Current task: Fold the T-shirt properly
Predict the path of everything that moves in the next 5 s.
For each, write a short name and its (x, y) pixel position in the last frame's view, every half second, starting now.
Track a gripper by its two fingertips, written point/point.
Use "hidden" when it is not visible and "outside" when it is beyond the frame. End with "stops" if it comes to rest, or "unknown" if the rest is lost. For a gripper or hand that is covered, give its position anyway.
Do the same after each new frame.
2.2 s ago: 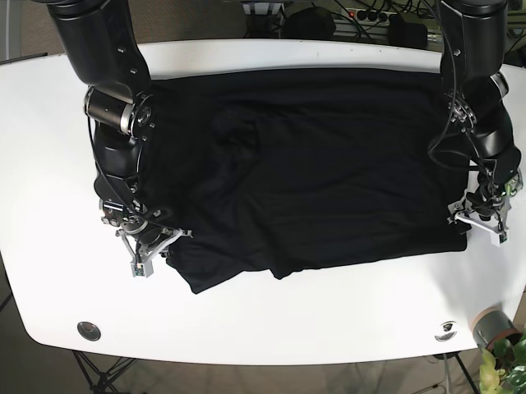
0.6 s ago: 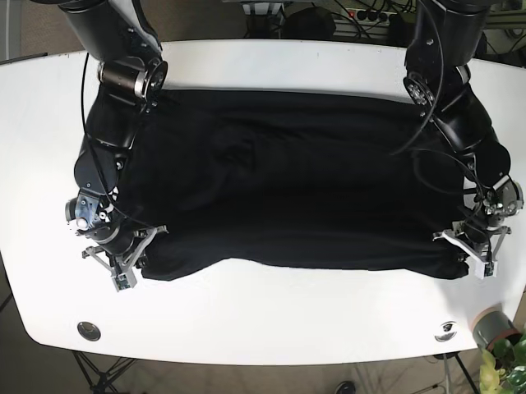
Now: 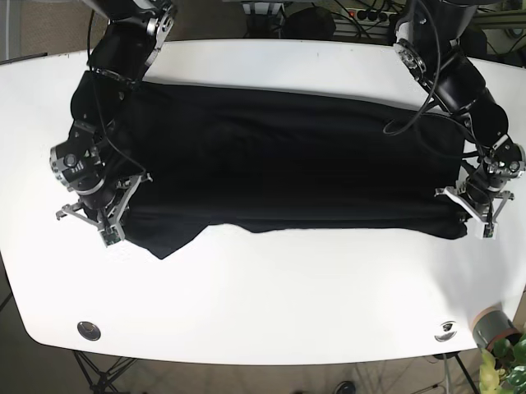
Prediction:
black T-shirt: (283, 162) (281, 140) (270, 138) stops
robot's left gripper: (461, 221)/(460, 221) (463, 181)/(462, 181) (464, 167)/(442, 163) (479, 193)/(454, 188) (453, 184)/(428, 177) (440, 168)/(416, 161) (439, 167)/(415, 161) (438, 168)/(414, 161) (440, 168)/(416, 162) (440, 168)/(416, 162) (444, 166)/(420, 161)
robot's right gripper: (117, 221)/(114, 222) (126, 170)/(123, 171) (126, 139)/(104, 143) (140, 174)/(101, 180) (166, 188)/(132, 194) (179, 184)/(152, 189) (187, 178)/(160, 183) (179, 185)/(174, 186) (153, 173)/(151, 174) (160, 135)/(158, 136) (145, 131)/(143, 131)

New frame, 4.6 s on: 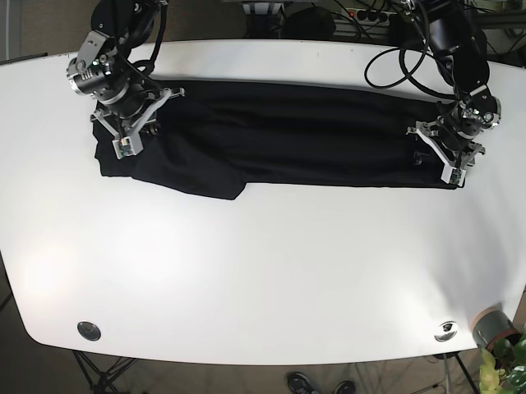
robot's left gripper: (440, 168)/(416, 162) (444, 167)/(420, 161) (444, 167)/(420, 161) (444, 167)/(421, 161) (444, 167)/(420, 161) (444, 167)/(420, 161) (444, 167)/(420, 161) (444, 167)/(421, 161) (449, 166)/(426, 160) (452, 174)/(429, 168) (453, 163)/(429, 155)
robot's right gripper: (159, 132)/(157, 132) (146, 133)/(143, 134) (163, 163)/(131, 167) (168, 167)/(143, 167) (172, 165)/(152, 166) (161, 169)/(159, 169) (147, 163)/(145, 163) (152, 127)/(150, 127) (136, 104)/(134, 104) (160, 127)/(127, 134) (182, 132)/(153, 143)

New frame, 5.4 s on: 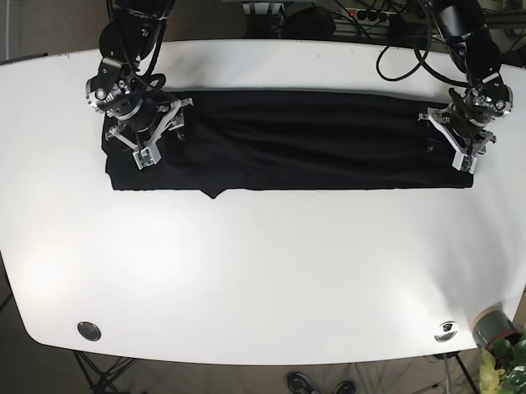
black T-shirt: (282, 141) (265, 153) (265, 153) (265, 152) (265, 152) (265, 152) (265, 152) (245, 154) (223, 157) (219, 155) (218, 155)
robot's left gripper: (450, 155)/(426, 149) (439, 168)/(414, 159) (488, 163)/(459, 162) (470, 150)/(442, 152) (450, 157)/(424, 161) (432, 160)/(419, 161) (421, 158)/(418, 157) (352, 170)/(349, 168) (297, 182)/(294, 180) (278, 173)/(270, 169) (264, 188)/(234, 175)
robot's right gripper: (180, 135)/(152, 143) (148, 154)/(122, 158) (148, 153)/(122, 157) (150, 151)/(124, 154) (149, 151)/(124, 154) (150, 151)/(124, 154) (152, 152)/(126, 155) stops

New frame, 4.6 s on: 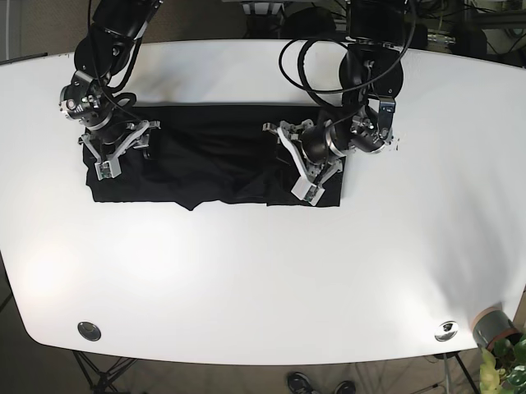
black T-shirt: (218, 155) (218, 155) (219, 154) (223, 152) (223, 152) (223, 152) (224, 152) (225, 153) (227, 158) (228, 162) (234, 165)
robot's left gripper: (278, 174)/(262, 166) (260, 194)/(230, 179) (303, 213)/(271, 196) (340, 184)/(310, 168) (335, 169)/(328, 165) (337, 160)/(335, 160) (338, 161)/(336, 160) (337, 161)/(336, 160) (330, 158)/(329, 157) (309, 157)/(307, 156) (303, 156)/(301, 155)
robot's right gripper: (154, 152)/(128, 155) (154, 152)/(129, 155) (155, 152)/(130, 155) (148, 154)/(122, 156) (95, 170)/(65, 162) (91, 160)/(70, 146) (135, 163)/(111, 154) (137, 153)/(128, 151) (117, 160)/(114, 160) (135, 170)/(132, 170) (204, 177)/(200, 178)

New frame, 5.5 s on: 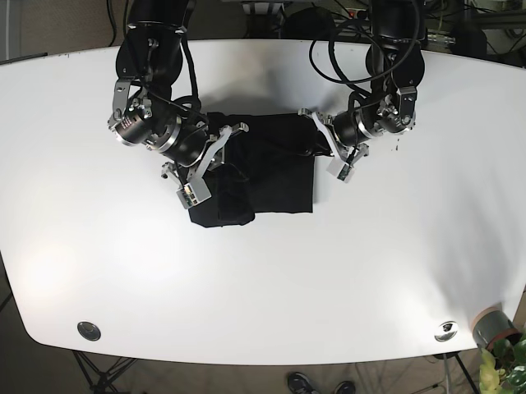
robot's left gripper: (303, 155)/(302, 154) (303, 155)/(302, 154) (303, 155)/(301, 154) (306, 171)/(304, 170) (337, 145)/(335, 144) (342, 144)/(341, 143) (314, 140)/(313, 139) stops
robot's right gripper: (241, 178)/(237, 180) (270, 178)/(258, 184) (287, 180)/(255, 197) (277, 166)/(246, 184) (286, 147)/(256, 170) (312, 156)/(285, 183) (310, 184)/(285, 211) (293, 187)/(284, 196) (297, 206)/(295, 208) (296, 225)/(294, 227) (302, 216)/(300, 218)

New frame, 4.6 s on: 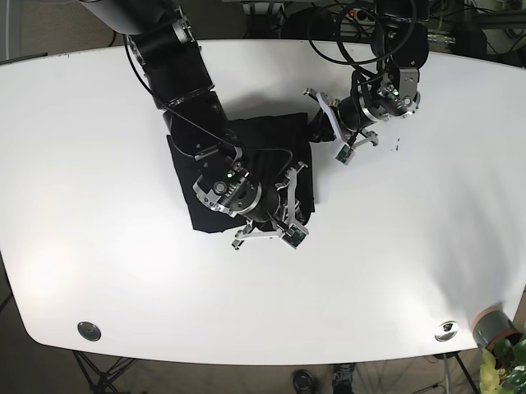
black T-shirt: (245, 172) (245, 172) (245, 171) (245, 170) (243, 170) (244, 173) (250, 179) (265, 181) (284, 182) (304, 185) (307, 185)
robot's left gripper: (312, 141)/(310, 140) (312, 141)/(310, 140) (320, 155)/(319, 153) (293, 152)/(291, 151) (277, 148)/(275, 147) (296, 153)/(294, 152) (307, 187)/(306, 186) (323, 217)/(321, 216) (328, 239)/(320, 233) (325, 254)/(317, 248) (323, 246)/(296, 235)
robot's right gripper: (296, 223)/(294, 225) (306, 213)/(300, 219) (294, 243)/(266, 262) (223, 252)/(210, 258) (216, 233)/(207, 236) (210, 225)/(202, 228) (189, 213)/(182, 214) (195, 181)/(187, 183) (219, 166)/(211, 168) (262, 146)/(255, 151) (249, 159)/(241, 163)

